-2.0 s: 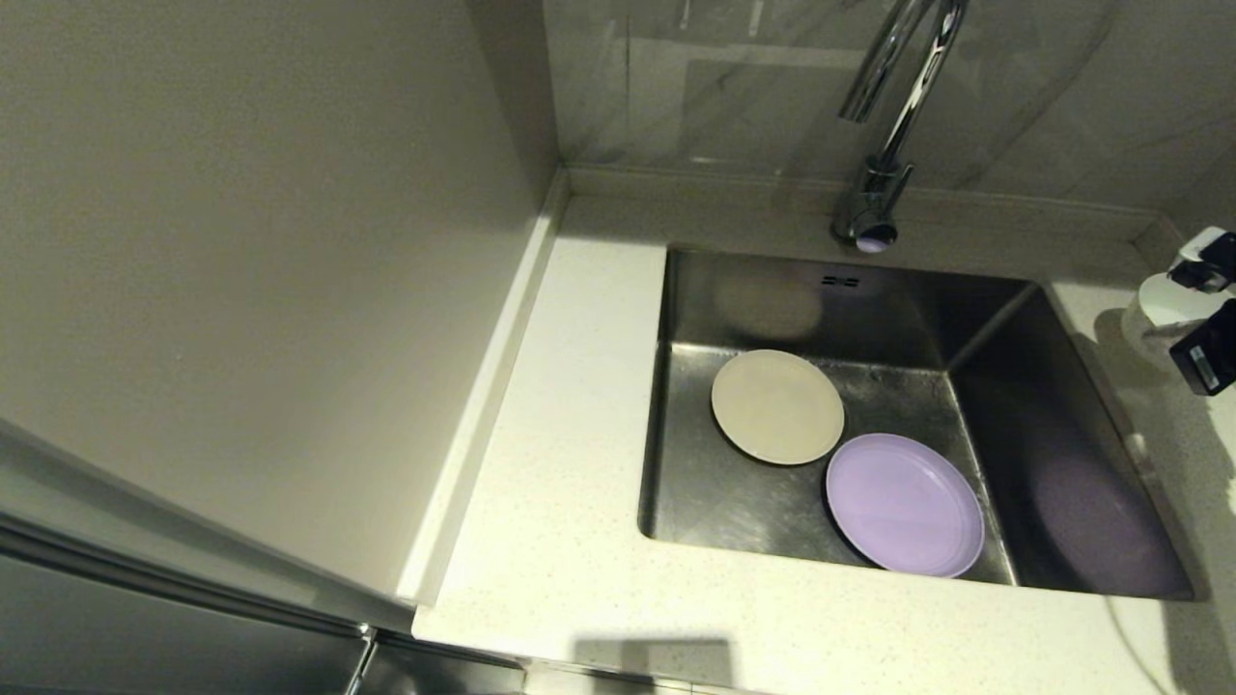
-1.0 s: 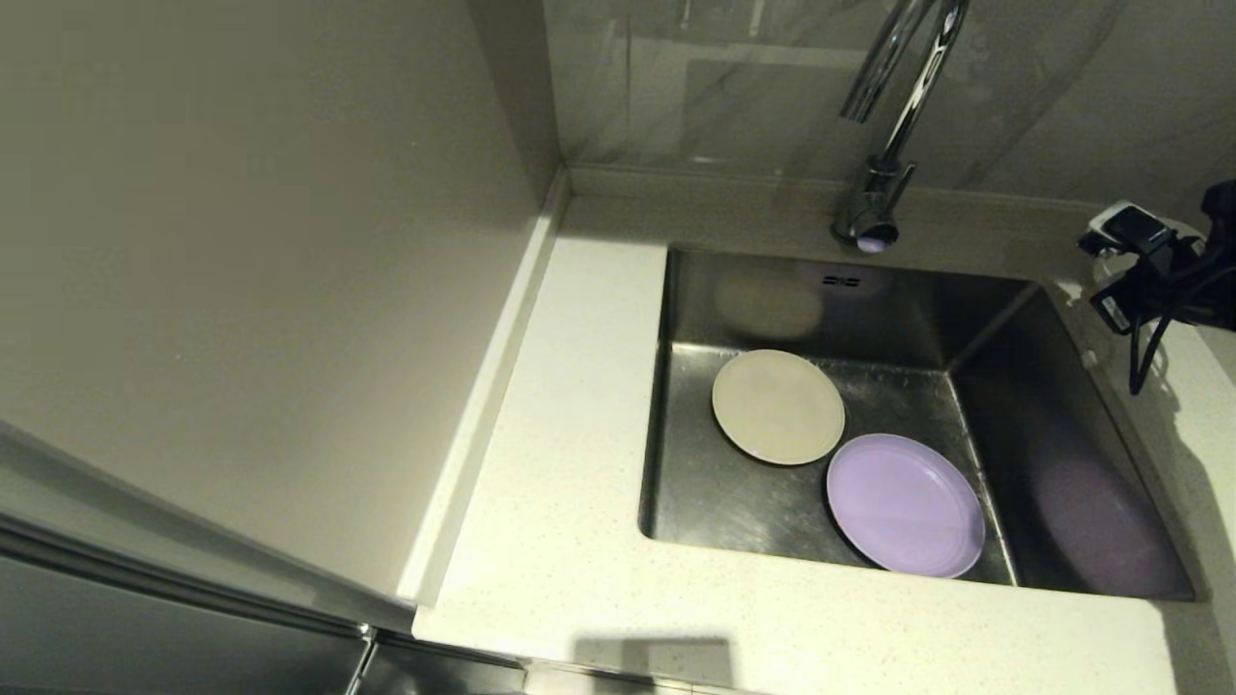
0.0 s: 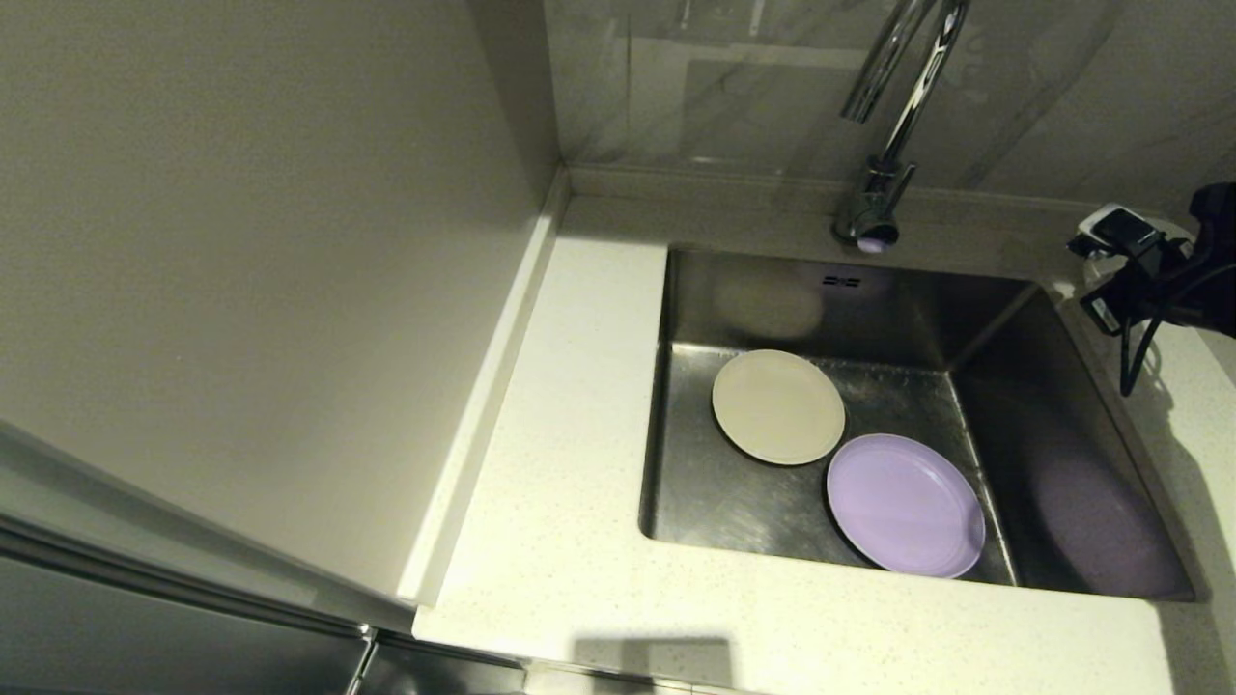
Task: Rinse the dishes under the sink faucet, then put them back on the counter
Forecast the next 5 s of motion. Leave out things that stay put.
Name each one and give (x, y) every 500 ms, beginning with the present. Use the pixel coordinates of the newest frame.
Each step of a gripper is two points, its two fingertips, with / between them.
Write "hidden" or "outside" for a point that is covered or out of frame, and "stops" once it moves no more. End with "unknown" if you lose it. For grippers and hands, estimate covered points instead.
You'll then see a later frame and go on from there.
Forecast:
robot's right gripper: (1095, 288)/(1098, 285) (1073, 294)/(1124, 263) (1100, 242)/(1186, 197) (1102, 314)/(1198, 270) (1161, 607)/outside (1204, 664)/outside (1180, 630)/outside (1173, 624)/outside (1171, 636)/outside (1157, 646)/(1225, 552) (1109, 607)/(1158, 514)

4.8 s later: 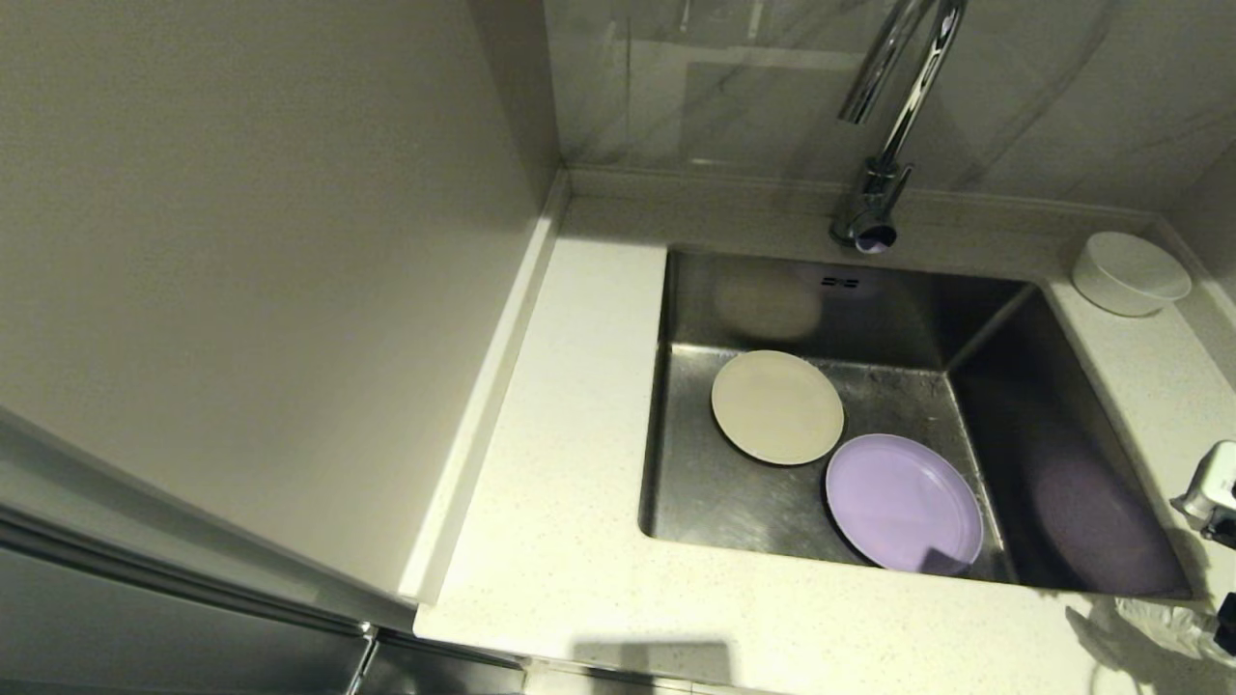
purple plate: (904, 506) (904, 506) (904, 506) (904, 506) (904, 506) (904, 506) (904, 506) (904, 506) (907, 496) (900, 451) (924, 418)
robot's right gripper: (1126, 615)/(1180, 518) (1080, 579)/(1138, 495) (1008, 541)/(1070, 472) (886, 444)/(963, 415) (836, 453)/(899, 417) (823, 483)/(877, 443) (822, 497)/(877, 459) (822, 511)/(878, 475) (826, 501)/(860, 480) (854, 469)/(855, 468) (871, 430)/(872, 429)

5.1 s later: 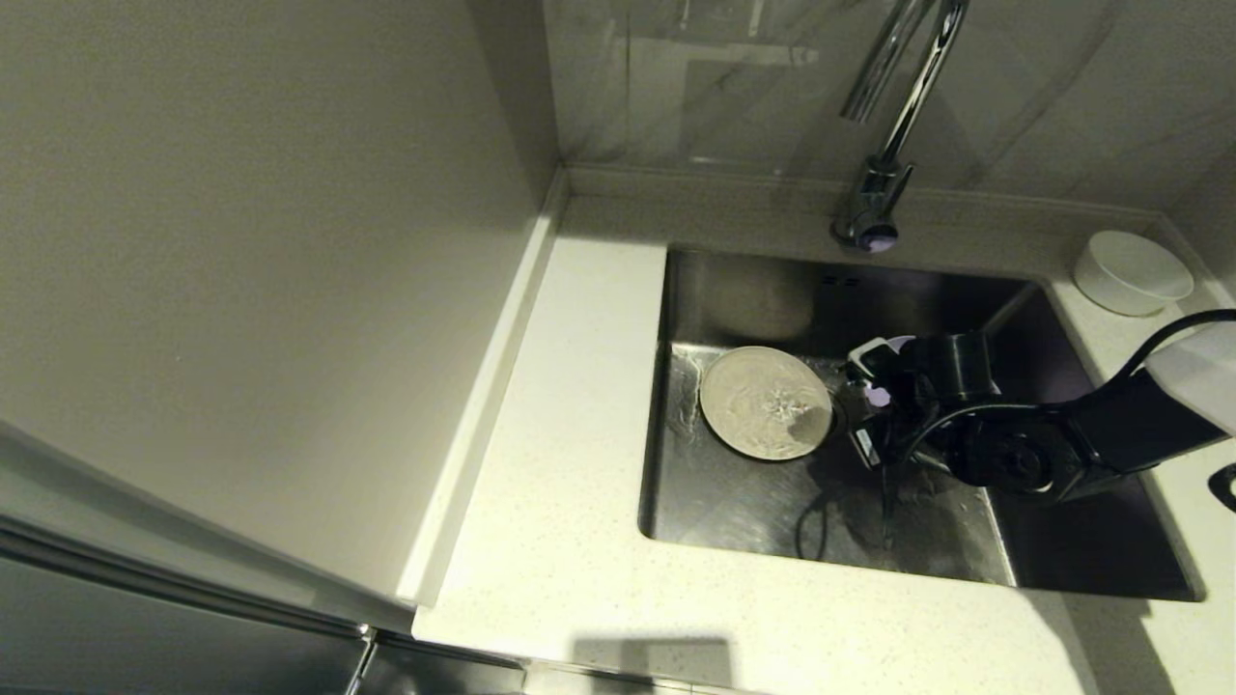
purple plate: (927, 413) (905, 374) (884, 334) (943, 317) (1056, 314) (1139, 327) (1181, 354) (1178, 368) (1176, 365) stops
robot's right gripper: (874, 427)/(875, 427) (858, 421)/(859, 420) (868, 315)/(868, 317) (896, 320)/(896, 321) (1004, 357)/(1005, 356) (1098, 363)/(1100, 362) (1138, 405)/(1140, 404) (1126, 419)/(1127, 418) (1114, 402)/(1116, 401) (1123, 399)/(1124, 398) (1114, 404)/(1137, 390)

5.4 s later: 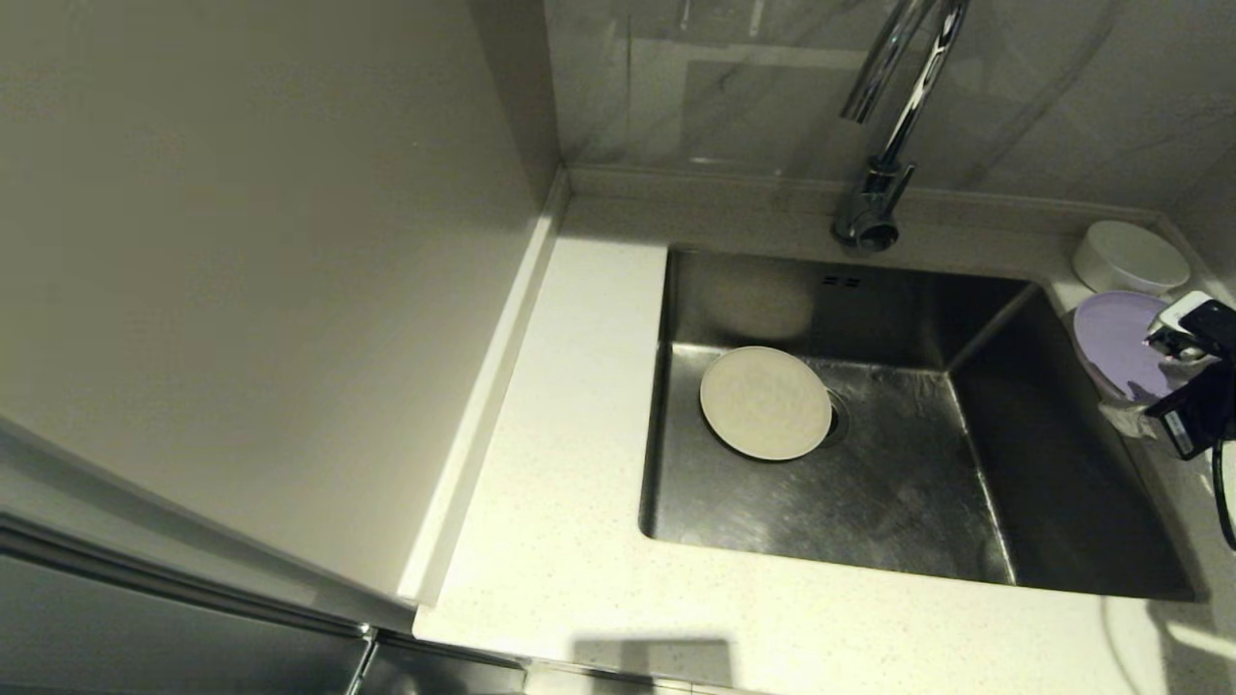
robot's right gripper: (1105, 411)/(1163, 377) (1126, 340)/(1217, 300) (1207, 173)/outside outside outside (1066, 362)/(1153, 336) (896, 402)/(977, 384) (836, 401)/(905, 387) (812, 418)/(876, 404) (792, 421)/(852, 408) (781, 429)/(837, 416)

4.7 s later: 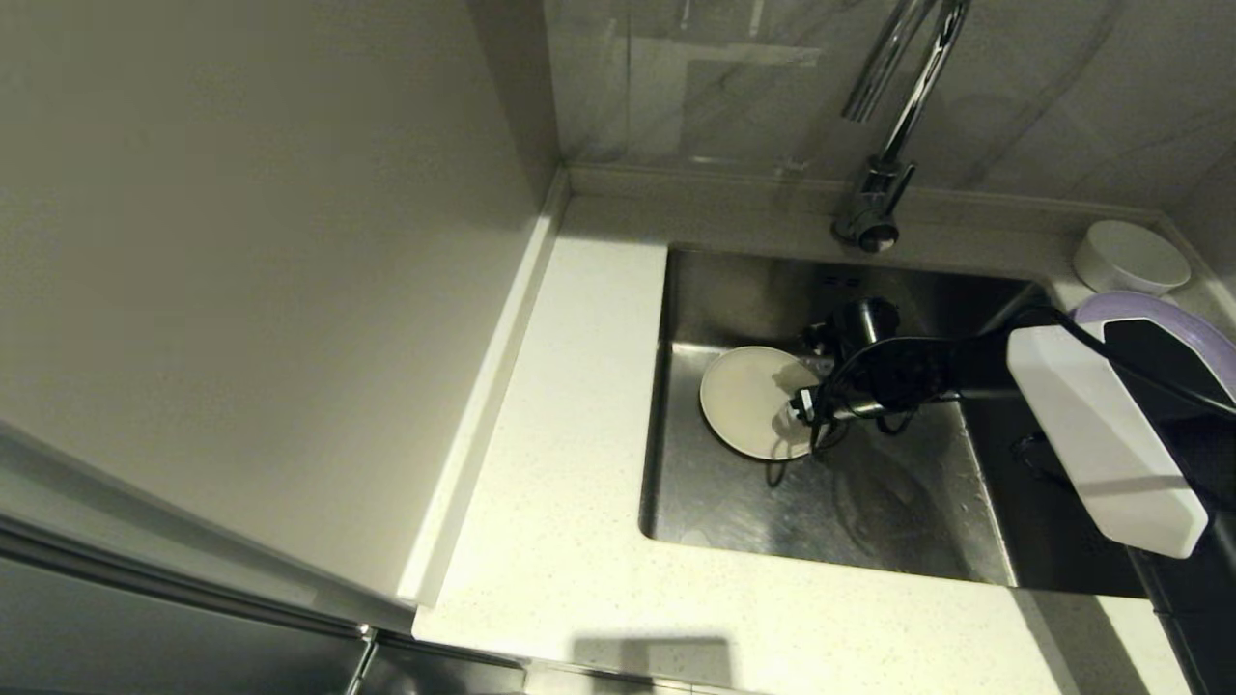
beige plate: (765, 404) (762, 404) (753, 407) (762, 404) (808, 395) (855, 397) (887, 408) (923, 349) (1001, 266) (1101, 182) (1183, 87)
robot's right gripper: (786, 421)/(845, 408) (785, 430)/(830, 420) (805, 415)/(807, 414) (827, 398)/(830, 397) (867, 374)/(869, 374) (918, 373)/(920, 373) (955, 391)/(957, 391) (998, 338)/(1000, 338) (1101, 245)/(1104, 245) (1231, 158)/(1234, 158) outside

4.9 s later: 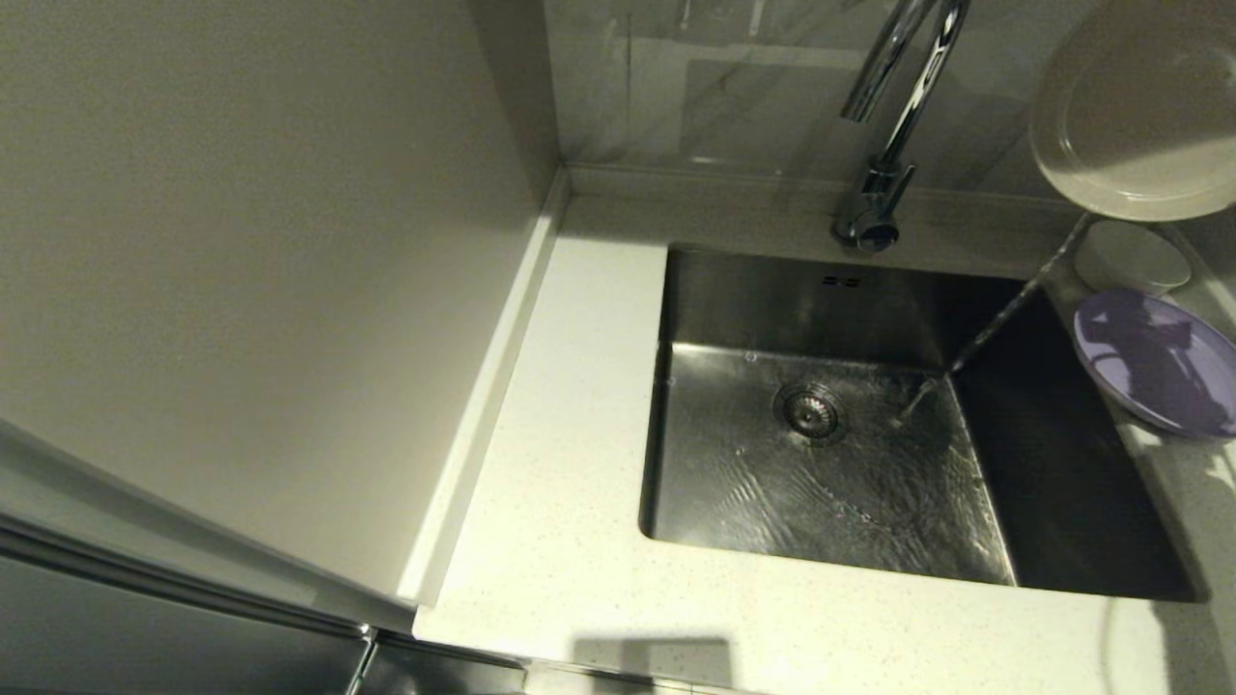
beige plate: (1163, 104) (1234, 40) (1234, 0) hidden (1234, 112) (1234, 244) (1234, 423) (1234, 603) (1234, 635) stops

